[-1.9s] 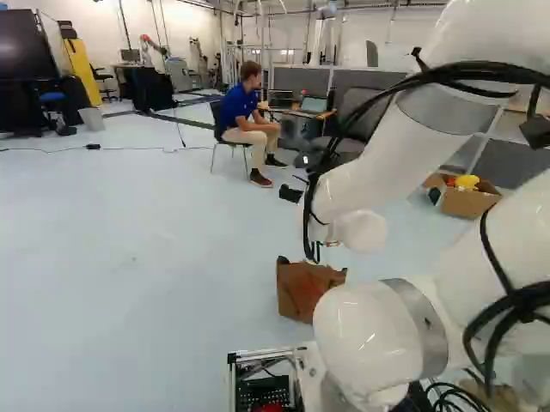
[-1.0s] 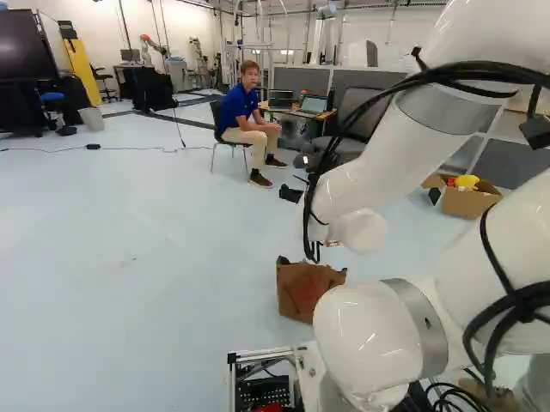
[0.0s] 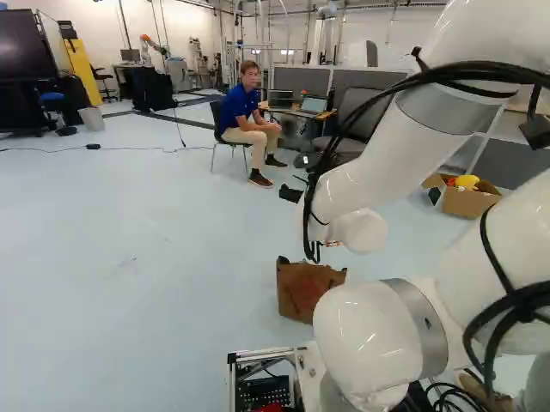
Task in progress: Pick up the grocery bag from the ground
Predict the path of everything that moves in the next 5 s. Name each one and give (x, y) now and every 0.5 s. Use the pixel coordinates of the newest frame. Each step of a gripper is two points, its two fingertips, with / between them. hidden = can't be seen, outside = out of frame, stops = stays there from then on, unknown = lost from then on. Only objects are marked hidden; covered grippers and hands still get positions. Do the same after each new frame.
black two-finger gripper: (302, 191)/(348, 199) (302, 185)/(346, 194) (299, 180)/(341, 191) (284, 200)/(322, 209) (280, 226)/(312, 240) (288, 234)/(317, 251) (292, 239)/(318, 255) (293, 250)/(316, 266) (299, 261)/(311, 276) (300, 267)/(307, 283) (301, 272)/(302, 278)

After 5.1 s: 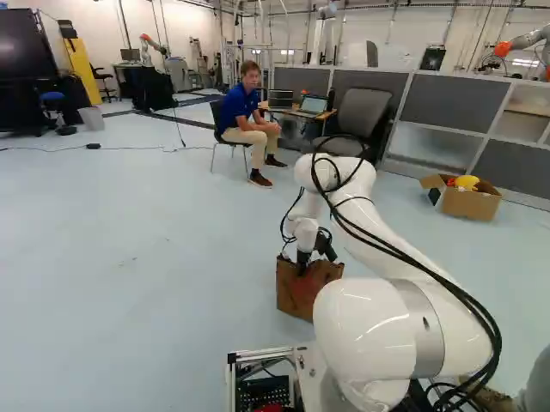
brown paper grocery bag: (308, 289) (308, 289) (308, 289) (308, 288) (308, 279) (310, 268) (312, 259) (314, 249) (315, 239) (318, 233) (320, 230)
black two-finger gripper: (301, 273)/(302, 276) (301, 273)/(302, 276) (301, 273)/(302, 276) (301, 271)/(302, 275) (302, 263)/(303, 267) (304, 253)/(305, 256) (305, 243)/(306, 247) (307, 233)/(308, 237) (309, 223)/(310, 227) (311, 217)/(312, 220) (313, 212)/(314, 216)

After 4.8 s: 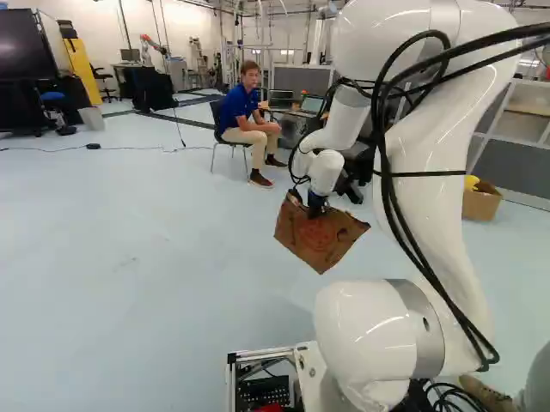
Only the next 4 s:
brown paper grocery bag: (319, 232) (322, 226) (324, 219) (323, 208) (318, 202) stops
black two-finger gripper: (312, 215)/(313, 219) (315, 207)/(316, 211) (318, 197)/(319, 200) (320, 188)/(322, 191) stops

